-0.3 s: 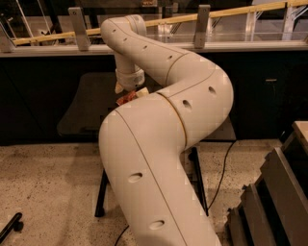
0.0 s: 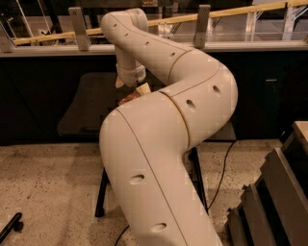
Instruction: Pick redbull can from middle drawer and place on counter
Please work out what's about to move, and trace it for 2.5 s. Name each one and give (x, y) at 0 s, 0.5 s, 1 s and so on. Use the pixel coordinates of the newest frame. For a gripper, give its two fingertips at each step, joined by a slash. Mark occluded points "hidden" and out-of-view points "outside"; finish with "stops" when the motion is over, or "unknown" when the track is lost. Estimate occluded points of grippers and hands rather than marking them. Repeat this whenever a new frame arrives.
robot gripper: (122, 103)/(141, 109) (121, 98)/(141, 105) (122, 95)/(142, 102) (127, 93)/(147, 101) (137, 92)/(157, 99) (143, 91)/(164, 99)

